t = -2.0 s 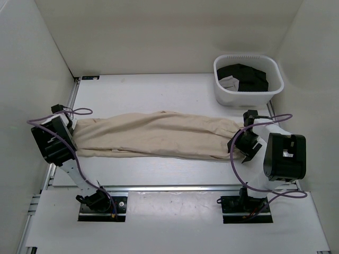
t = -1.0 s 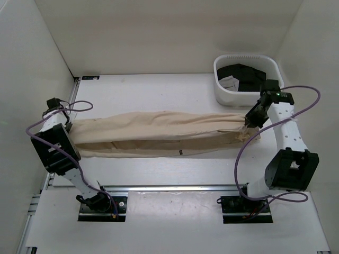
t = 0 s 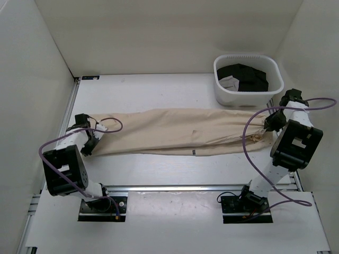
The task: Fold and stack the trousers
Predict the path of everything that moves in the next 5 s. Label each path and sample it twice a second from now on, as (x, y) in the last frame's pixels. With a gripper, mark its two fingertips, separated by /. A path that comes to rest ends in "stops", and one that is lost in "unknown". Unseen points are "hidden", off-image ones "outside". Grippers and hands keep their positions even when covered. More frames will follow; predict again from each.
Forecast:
beige trousers: (176, 132) (176, 134) (176, 134) (174, 135) (173, 136) (175, 138) (175, 139) (176, 140) (176, 140) (176, 139) (171, 139)
robot's left gripper: (85, 154)/(85, 154) (80, 154)/(83, 156) (79, 154)/(82, 156) (77, 154)/(82, 157) (73, 125)/(85, 131) (83, 132)/(94, 136) (92, 134)/(92, 134) (85, 125)/(97, 128) (95, 127)/(95, 127) (94, 117)/(94, 117) (88, 122)/(94, 123)
robot's right gripper: (266, 131)/(266, 131) (264, 138)/(275, 148) (259, 135)/(271, 149) (258, 140)/(260, 143) (263, 145)/(264, 146) (266, 149)/(267, 150) (268, 153)/(269, 154) (268, 154)/(270, 155) (269, 154)/(270, 155) stops

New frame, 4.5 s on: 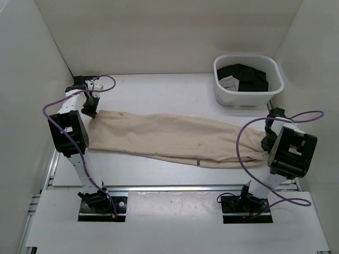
beige trousers: (176, 139) (171, 139) (164, 140) (154, 140) stops
robot's left gripper: (94, 117)/(94, 117) (87, 123)/(94, 125) (87, 131)/(96, 133) (87, 131)/(96, 133) (86, 131)/(96, 133) (77, 122)/(91, 125) (96, 93)/(111, 100) (149, 126)/(161, 135) (153, 143)/(155, 144) (154, 144)/(154, 144) (145, 139)/(154, 150)
robot's right gripper: (269, 155)/(271, 156) (272, 150)/(274, 151) (213, 126)/(214, 126) (173, 139)/(175, 139) (154, 144)/(166, 137) (144, 121)/(150, 118) (194, 151)/(194, 151) (197, 124)/(205, 126) (193, 119)/(204, 122) (205, 121)/(205, 121) (198, 116)/(209, 122)

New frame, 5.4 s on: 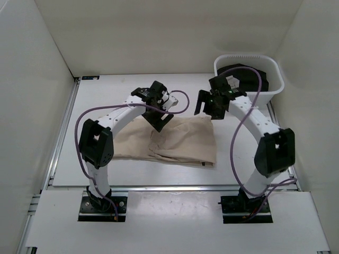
beige trousers: (154, 140) (153, 140) (152, 140) (151, 140) (157, 140) (201, 137) (183, 137) (172, 136) (162, 136) (158, 135) (155, 134)
robot's left gripper: (150, 121)/(160, 131) (155, 130)/(155, 130) (149, 125)/(149, 125) (144, 128)/(146, 130) (132, 117)/(145, 125) (127, 128)/(139, 134) (146, 137)/(149, 139) (144, 136)/(144, 137) (135, 130)/(135, 130) (131, 129)/(136, 130) (106, 110)/(121, 114)
robot's right gripper: (195, 114)/(211, 118) (203, 153)/(219, 157) (203, 139)/(217, 145) (200, 137)/(207, 141) (210, 140)/(210, 140) (247, 119)/(247, 119) (190, 119)/(190, 119) (161, 124)/(161, 124) (144, 129)/(144, 129) (131, 126)/(138, 127) (137, 125)/(151, 124)

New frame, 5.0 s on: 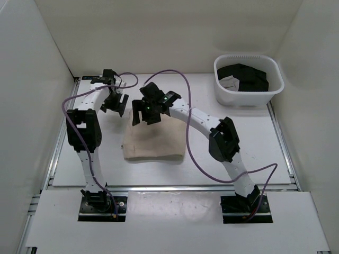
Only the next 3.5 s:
robot's left gripper: (108, 112)/(122, 116) (121, 106)/(133, 110) (126, 116)/(134, 117) (119, 109)/(131, 112) (126, 139)/(136, 143) (127, 139)/(138, 142) (87, 103)/(106, 102) (58, 140)/(76, 132)
robot's right gripper: (133, 124)/(147, 124) (171, 131)/(186, 132) (189, 141)/(192, 142) (185, 121)/(185, 121) (185, 123)/(185, 123) (193, 106)/(194, 106) (215, 97)/(234, 100) (229, 119)/(249, 123)

